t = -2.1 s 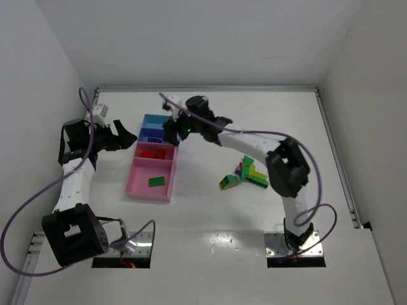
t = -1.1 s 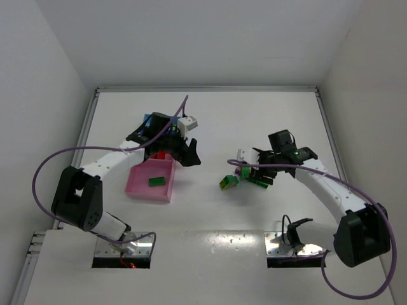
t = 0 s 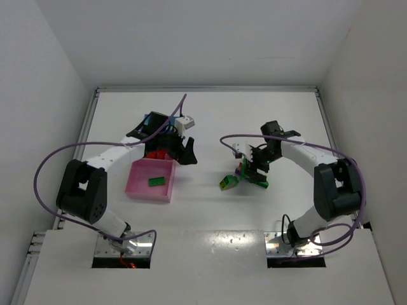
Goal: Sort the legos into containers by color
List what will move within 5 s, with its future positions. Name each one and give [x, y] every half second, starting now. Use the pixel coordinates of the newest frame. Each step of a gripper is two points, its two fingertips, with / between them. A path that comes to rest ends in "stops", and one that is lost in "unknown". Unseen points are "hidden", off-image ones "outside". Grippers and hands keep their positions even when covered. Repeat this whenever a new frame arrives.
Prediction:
green rectangular brick: [245, 171] [244, 171] [236, 163] [216, 158] [207, 159] [205, 158] [204, 157] [195, 153] [177, 149] [156, 172] [156, 187]
small green brick: [247, 164] [246, 164] [239, 159] [221, 156] [211, 157] [209, 157] [208, 156] [213, 159] hidden [218, 159] [216, 158]
robot's left gripper: [187, 153]/[197, 161] [186, 152]/[196, 161] [191, 162]/[197, 168] [202, 157]/[205, 162] [202, 157]/[206, 161] [202, 158]/[206, 161] [204, 161]/[206, 162] [195, 154]/[196, 156] [173, 153]/[175, 157] [146, 175]/[148, 181] [148, 171]/[153, 184]
robot's right gripper: [250, 181]/[249, 165] [248, 176]/[248, 167] [243, 168]/[243, 157] [219, 163]/[219, 151] [213, 165]/[212, 154] [212, 164]/[211, 152] [211, 162]/[210, 151] [217, 165]/[217, 154] [222, 164]/[223, 153] [219, 164]/[220, 152] [218, 162]/[219, 151]

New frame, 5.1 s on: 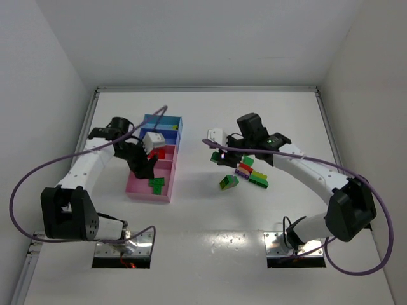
small green brick: [216, 158] [199, 155] [185, 156] [173, 157] [170, 158] [170, 158] hidden [150, 150] [144, 171] [141, 178] [137, 184]
robot's left gripper: [149, 165]/[154, 177] [168, 156]/[170, 159] [172, 154]/[172, 155] [172, 154]/[172, 155] [173, 154]/[173, 155] [174, 156]/[174, 157] [166, 151]/[167, 152] [149, 141]/[154, 144] [145, 166]/[150, 169] [140, 169]/[148, 176] [133, 147]/[148, 155]
robot's right gripper: [217, 162]/[218, 151] [201, 160]/[201, 148] [187, 160]/[187, 148] [176, 162]/[175, 151] [174, 163]/[173, 151] [174, 162]/[173, 151] [185, 166]/[185, 154] [201, 161]/[202, 149] [204, 154]/[207, 143] [201, 143]/[205, 133] [181, 120]/[187, 112]

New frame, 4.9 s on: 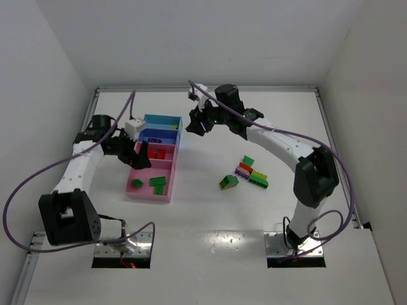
small lime brick: hidden hidden hidden [160, 121] [151, 125] [151, 125] [151, 125] [151, 125] [151, 125] hidden hidden
green square brick: [226, 181] [226, 181] [226, 181] [226, 181] [226, 181] [226, 181] [226, 181] hidden hidden hidden [220, 159]
green square brick: [234, 180] [234, 180] [234, 180] [234, 180] [234, 180] [234, 180] [234, 180] hidden [235, 182] [233, 172] [231, 162]
lime square brick: [224, 186] [224, 186] [224, 186] [224, 186] [224, 186] [224, 186] [224, 186] hidden hidden hidden [220, 169]
purple and orange brick: [230, 182] [230, 182] [230, 182] [230, 182] [230, 182] [230, 182] [230, 182] hidden hidden hidden [225, 163]
robot's left gripper: [137, 155]/[151, 165] [124, 129]/[137, 134] [125, 130]/[137, 132] [121, 125]/[137, 129] [141, 113]/[156, 125] [197, 149]/[206, 164] [214, 169]/[222, 185] [221, 174]/[229, 189] [227, 181]/[231, 188] [220, 173]/[223, 179] [221, 161]/[222, 166]
robot's right gripper: [188, 128]/[193, 120] [166, 110]/[172, 104] [164, 114]/[171, 110] [162, 118]/[175, 109] [191, 105]/[207, 88] [261, 141]/[282, 126] [278, 144]/[303, 133] [278, 146]/[301, 135] [278, 146]/[301, 136] [256, 151]/[271, 139] [234, 150]/[237, 137]

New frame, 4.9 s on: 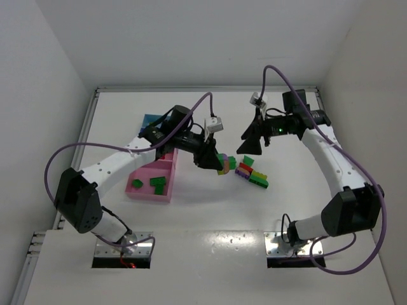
green square brick: [220, 159] [214, 153] [212, 152] [203, 150] [184, 145] [157, 138] hidden hidden hidden [167, 177] [167, 177]
green square brick: [231, 163] [226, 156] [224, 155] [225, 152] [225, 142] [221, 123] [220, 125] [218, 127] [215, 131] [209, 136] [200, 141]
lime square brick: [221, 170] [216, 164] [213, 163] [214, 159] [214, 147] [210, 128] [208, 129] [207, 131] [204, 136] [198, 142] [189, 148]
purple and orange brick: [226, 164] [220, 157] [218, 156] [219, 153] [218, 143] [215, 123] [214, 125] [211, 127] [209, 131] [203, 137] [194, 142]
robot's left gripper: [222, 162]/[223, 168] [215, 154]/[216, 159] [215, 155]/[216, 160] [214, 153]/[214, 158] [188, 148]/[190, 153] [159, 141]/[164, 144] [151, 147]/[157, 150] [144, 170]/[149, 175] [145, 159]/[156, 171] [179, 154]/[178, 163] [188, 145]/[187, 156]
robot's right gripper: [237, 151]/[241, 138] [229, 157]/[229, 143] [225, 160]/[225, 149] [223, 158]/[223, 153] [228, 150]/[228, 145] [219, 128]/[221, 123] [219, 129]/[221, 123] [216, 132]/[218, 127] [215, 133]/[217, 127] [209, 142]/[210, 137] [199, 147]/[198, 143]

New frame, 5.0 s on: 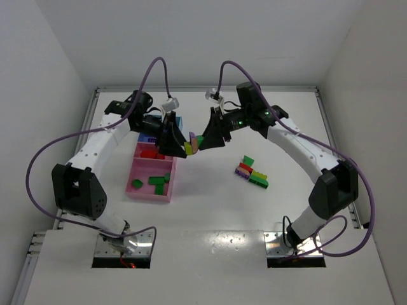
green square brick: [200, 141] [199, 140] [203, 143] [199, 130] [173, 143] [156, 173] [160, 184] [162, 190] stops
lime square brick: [188, 148] [188, 146] [188, 146] [171, 144] [141, 138] [126, 137] [127, 141] [145, 151] [177, 162] [193, 161] [197, 162]
purple and orange brick: [193, 142] [193, 141] [193, 142] [177, 141] [146, 134] [130, 132] [130, 137] [148, 147] [182, 158] [197, 158] [202, 159]
robot's left gripper: [189, 145]/[188, 156] [194, 146]/[193, 153] [193, 148]/[193, 153] [180, 151]/[180, 155] [149, 140]/[153, 145] [127, 136]/[132, 139] [128, 136]/[133, 139] [145, 155]/[148, 160] [183, 164]/[183, 169] [199, 164]/[199, 169] [201, 165]/[202, 170]
robot's right gripper: [199, 147]/[198, 143] [197, 147]/[197, 142] [202, 149]/[202, 144] [205, 143]/[206, 138] [166, 135]/[168, 129] [157, 182]/[157, 177] [157, 188]/[159, 175] [174, 169]/[172, 149] [192, 170]/[193, 153] [198, 167]/[198, 150] [200, 161]/[201, 151]

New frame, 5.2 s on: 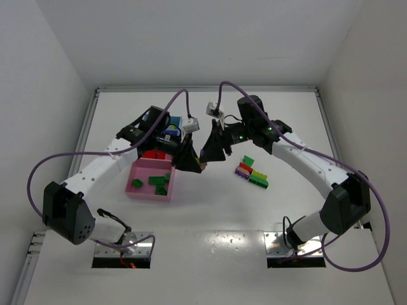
lime square brick: [198, 163] [193, 165] hidden hidden hidden [168, 126] [168, 126] hidden hidden [168, 126] hidden
purple and orange brick: [203, 159] [210, 154] [214, 152] [217, 153] [219, 157] [219, 157] [192, 144] [165, 135] hidden [167, 140] [167, 140]
robot's left gripper: [202, 166]/[202, 171] [200, 163]/[200, 170] [187, 158]/[190, 163] [174, 125]/[181, 127] [164, 115]/[171, 116] [156, 120]/[170, 120] [121, 85]/[138, 83] [104, 113]/[120, 110] [108, 117]/[124, 114] [156, 127]/[168, 131] [187, 128]/[197, 134]
robot's right gripper: [200, 159]/[200, 153] [205, 157]/[206, 152] [215, 150]/[216, 145] [217, 152]/[218, 147] [219, 155]/[220, 150] [219, 155]/[221, 150] [186, 139]/[189, 135] [165, 131]/[170, 127] [162, 138]/[172, 126] [220, 120]/[234, 108] [261, 182]/[268, 165]

